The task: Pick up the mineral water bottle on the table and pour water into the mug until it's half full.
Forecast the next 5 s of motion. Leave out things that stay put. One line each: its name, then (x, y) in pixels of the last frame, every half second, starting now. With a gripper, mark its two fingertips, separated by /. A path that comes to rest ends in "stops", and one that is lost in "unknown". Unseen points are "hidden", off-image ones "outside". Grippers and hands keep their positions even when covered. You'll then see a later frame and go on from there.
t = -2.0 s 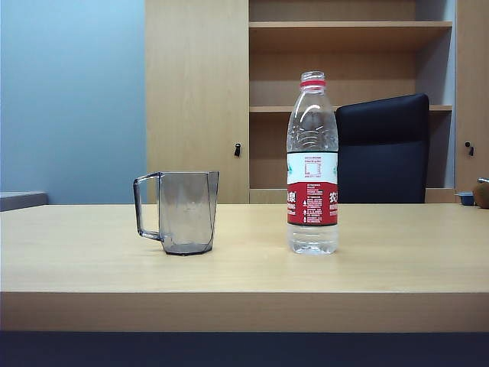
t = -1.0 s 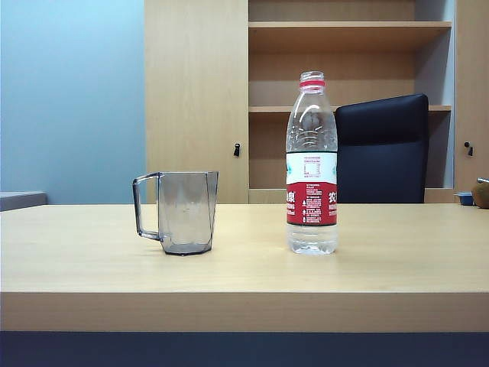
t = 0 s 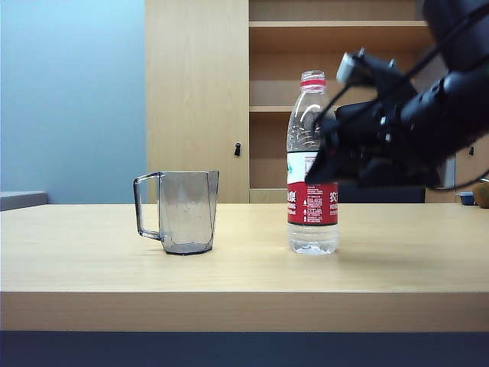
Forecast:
clear water bottle with red label: (313, 165) (313, 165) (311, 165) (313, 161) (302, 140) (260, 115) (274, 129) (276, 154) (283, 153) (281, 150) (287, 148)
robot's right gripper: (308, 178)/(361, 183) (295, 206)/(346, 206) (278, 196)/(326, 199) (284, 195)/(320, 200) (277, 171)/(308, 168) (258, 151)/(283, 136) (288, 165)/(301, 139) (296, 187)/(301, 156) (311, 183)/(309, 151) (310, 176)/(305, 144) (318, 173)/(311, 140)

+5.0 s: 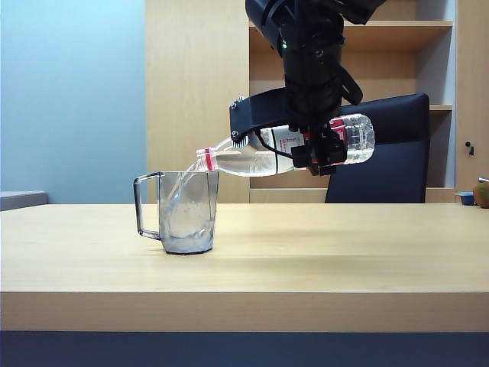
clear water bottle with red label: (287, 148) (289, 147) (286, 146) (278, 147) (271, 151) (299, 153) (302, 161) (304, 165) (312, 165) stops
robot's right gripper: (318, 173)/(312, 140) (321, 170)/(314, 138) (321, 170)/(314, 137) (303, 186)/(311, 159) (263, 184)/(293, 171) (280, 172)/(313, 174) (269, 195)/(317, 196) (272, 201)/(324, 198) (310, 192)/(369, 187) (328, 137)/(394, 138) (318, 17)/(321, 18)

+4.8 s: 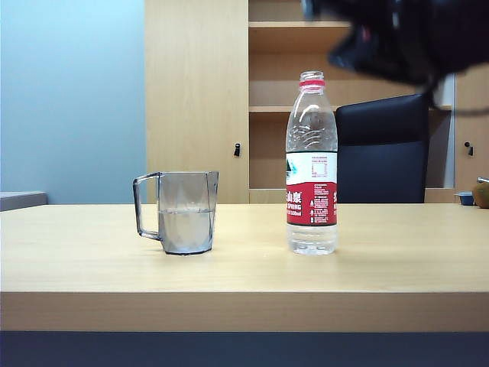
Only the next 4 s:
robot's right gripper: (336, 59)/(337, 60) outside outside (288, 38)/(291, 39) (461, 1)/(464, 2) outside outside outside outside

